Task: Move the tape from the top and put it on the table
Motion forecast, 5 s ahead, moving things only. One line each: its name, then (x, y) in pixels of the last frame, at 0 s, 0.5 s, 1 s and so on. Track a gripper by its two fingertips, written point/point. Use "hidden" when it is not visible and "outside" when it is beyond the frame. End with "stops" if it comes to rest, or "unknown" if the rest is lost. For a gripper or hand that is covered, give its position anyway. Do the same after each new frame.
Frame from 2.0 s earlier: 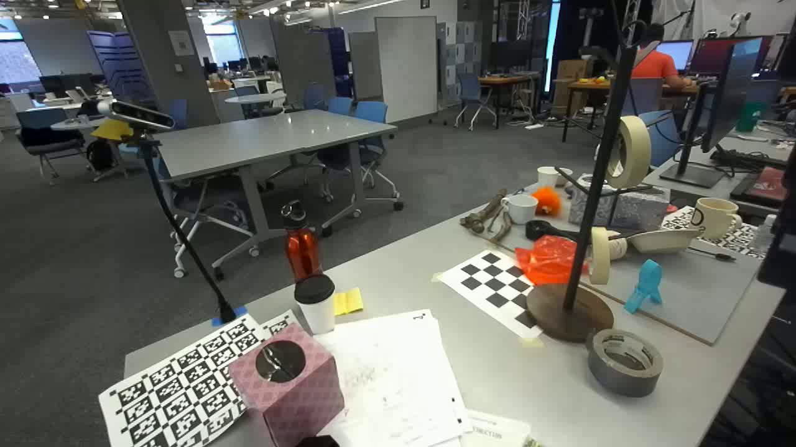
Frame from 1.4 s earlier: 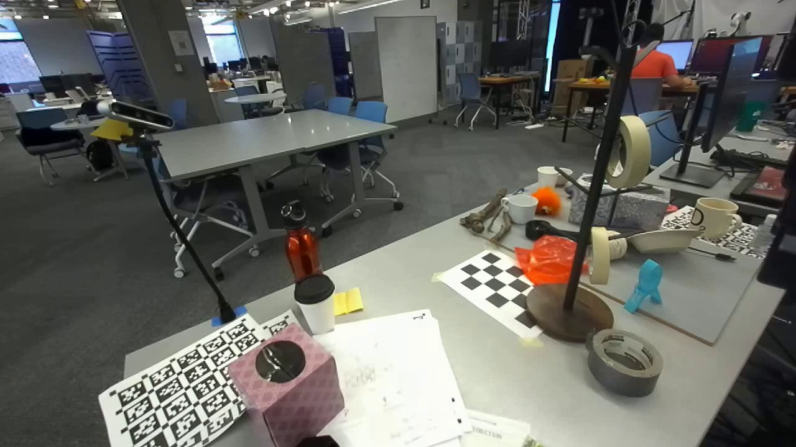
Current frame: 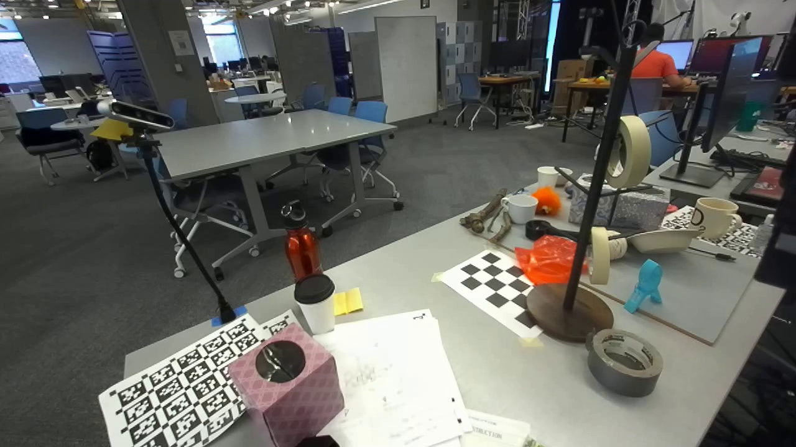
black robot gripper: outside (769, 281)/(795, 281) (769, 281)/(795, 281) (768, 280)/(795, 279) (755, 264)/(795, 261) (754, 224)/(795, 218) (772, 188)/(795, 184) (773, 175)/(790, 170) (731, 172)/(767, 161) (689, 169)/(743, 153) (674, 169)/(730, 151)

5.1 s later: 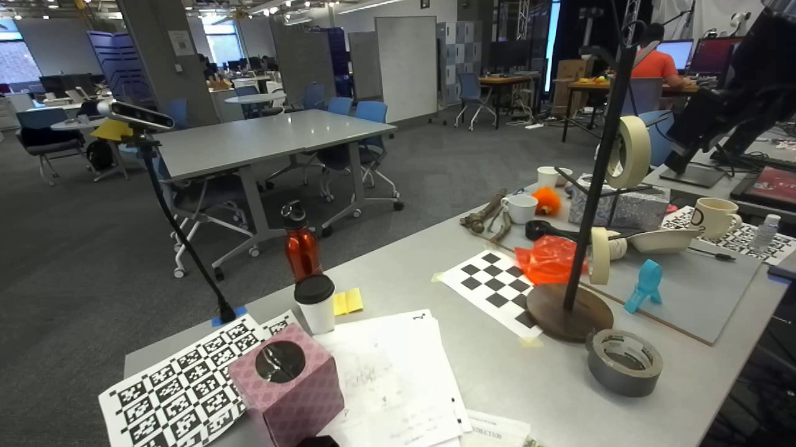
beige masking tape roll: (628, 151) (628, 151) (628, 151) (628, 151) (629, 151) (630, 151) (630, 150) (632, 146) (637, 142) (643, 137) (650, 135)
black robot gripper: (673, 169)/(729, 151) (665, 167)/(722, 148) (649, 165)/(700, 146) (632, 163)/(677, 145) (625, 163)/(660, 146) (626, 163)/(648, 149) (627, 162)/(636, 153) (630, 159)/(637, 152) (636, 156)/(642, 148) (644, 152)/(649, 146) (651, 151)/(656, 145)

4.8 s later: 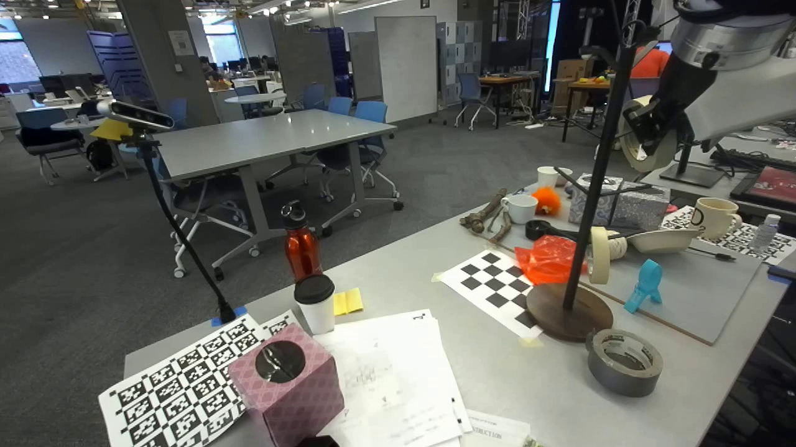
beige masking tape roll: (647, 134) (654, 135) (662, 137) (697, 99) (753, 65) (774, 105) (766, 191) (754, 254) (705, 270) (646, 276) (613, 287)
black robot gripper: (648, 150)/(653, 144) (655, 151)/(660, 145) (662, 153)/(667, 147) (696, 118)/(702, 111) (758, 85)/(766, 78) (789, 121)/(794, 115) (789, 211)/(795, 205) (780, 269)/(792, 263) (727, 282)/(739, 276) (662, 286)/(673, 279) (627, 295)/(638, 289)

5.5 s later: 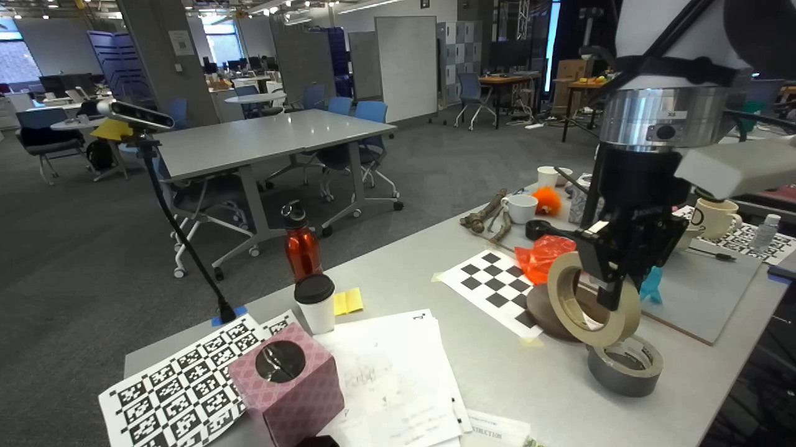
beige masking tape roll: (593, 299) (570, 314) (546, 329) (520, 344) (495, 358) (496, 371) (506, 380) (520, 391) (529, 397) stops
black robot gripper: (607, 307)/(618, 300) (581, 324)/(592, 318) (555, 340)/(566, 336) (526, 356)/(538, 353) (498, 368)/(510, 365) (499, 380)/(511, 377) (507, 385)/(526, 382) (516, 387)/(559, 381) (528, 382)/(584, 370) (544, 364)/(599, 346) (558, 336)/(614, 313)

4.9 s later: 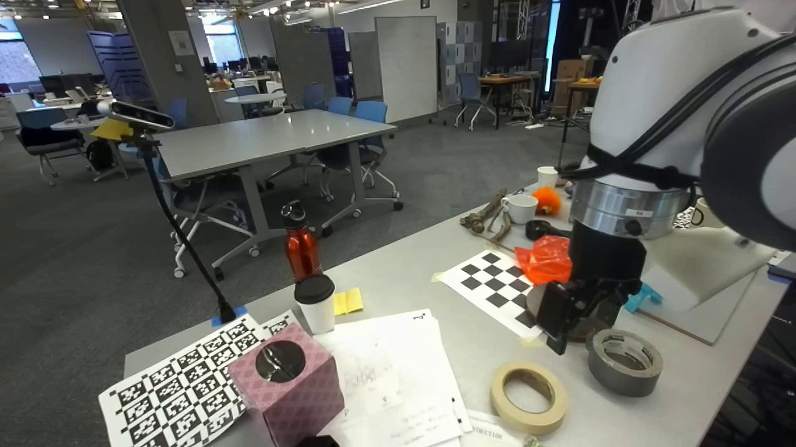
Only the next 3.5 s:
black robot gripper: (556, 351)/(609, 328) (567, 313)/(626, 286) (585, 293)/(646, 264) (594, 286)/(655, 258) stops

